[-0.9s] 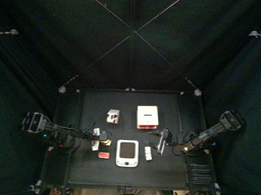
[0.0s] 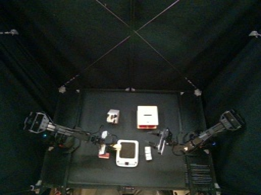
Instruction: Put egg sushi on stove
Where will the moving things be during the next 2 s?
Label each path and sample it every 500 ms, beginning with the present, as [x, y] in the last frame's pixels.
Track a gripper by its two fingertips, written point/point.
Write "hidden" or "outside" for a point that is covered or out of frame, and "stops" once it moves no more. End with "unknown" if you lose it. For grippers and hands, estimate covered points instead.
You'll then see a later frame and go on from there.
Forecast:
yellow egg sushi: [115, 147] [121, 148] [127, 150] stops
left gripper: [116, 149]/[117, 144] [122, 151]/[123, 146] [128, 152]/[128, 147] stops

